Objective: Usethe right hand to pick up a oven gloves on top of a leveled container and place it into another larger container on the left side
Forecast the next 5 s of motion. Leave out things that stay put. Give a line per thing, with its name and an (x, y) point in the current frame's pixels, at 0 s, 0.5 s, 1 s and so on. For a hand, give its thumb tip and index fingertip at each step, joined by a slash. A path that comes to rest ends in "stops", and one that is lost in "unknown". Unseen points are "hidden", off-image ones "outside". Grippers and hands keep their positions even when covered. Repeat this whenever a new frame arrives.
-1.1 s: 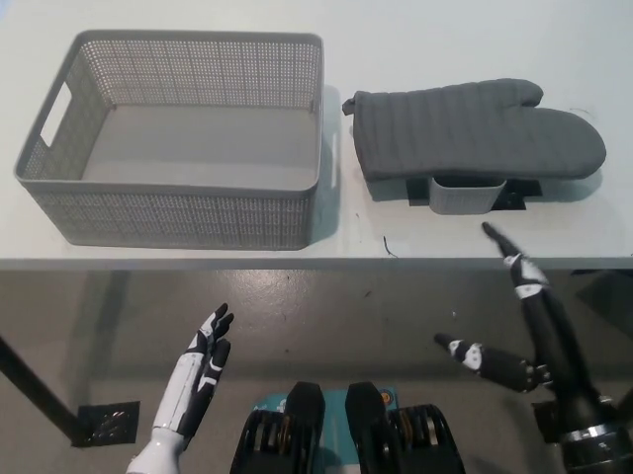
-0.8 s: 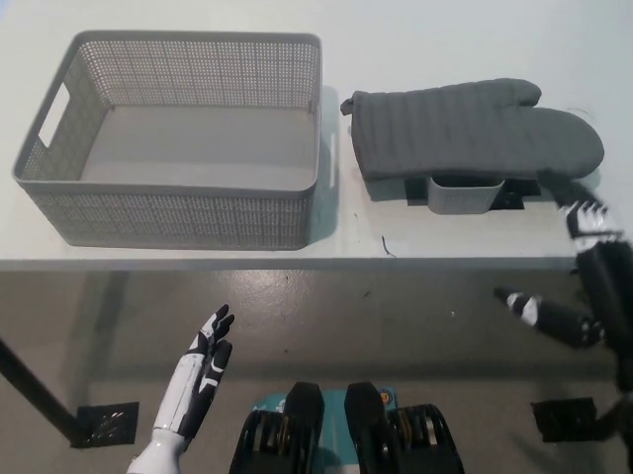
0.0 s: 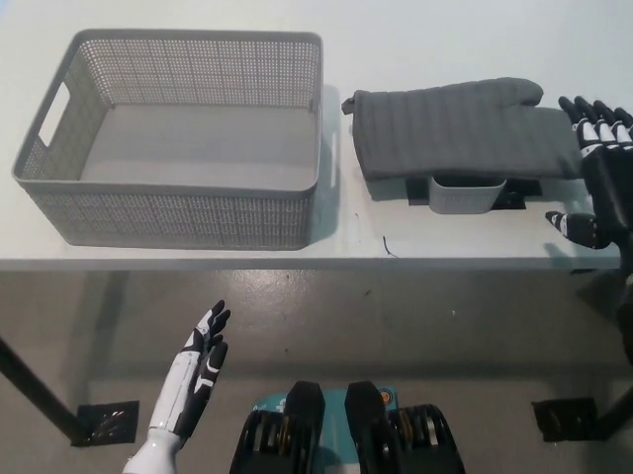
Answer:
grey oven glove: (473, 133) (473, 133) (473, 133) (473, 133) (472, 107) (465, 89) hidden hidden hidden hidden (150, 22)
right hand: (547, 215)/(562, 99) (532, 219)/(539, 109) (506, 199)/(518, 90) (528, 190)/(520, 98) (534, 168)/(522, 136) (528, 154)/(520, 120) outside outside outside (259, 8)/(247, 0) (251, 41)/(240, 22)

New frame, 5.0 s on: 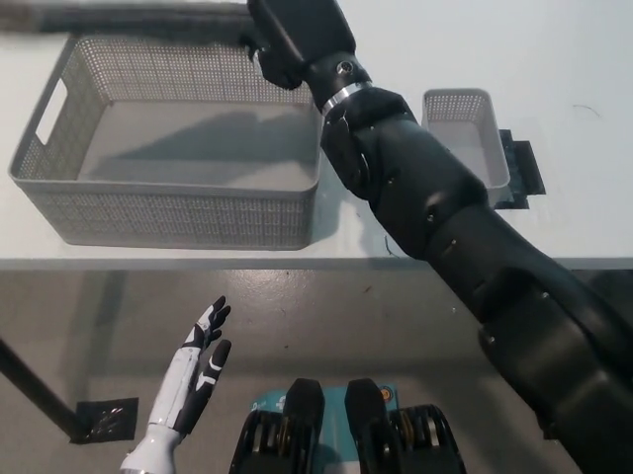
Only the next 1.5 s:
grey oven glove: (150, 22) (150, 107) stops
right hand: (251, 41)/(240, 22) (241, 63)/(237, 0) (350, 0)/(381, 0) (507, 167)/(578, 92)

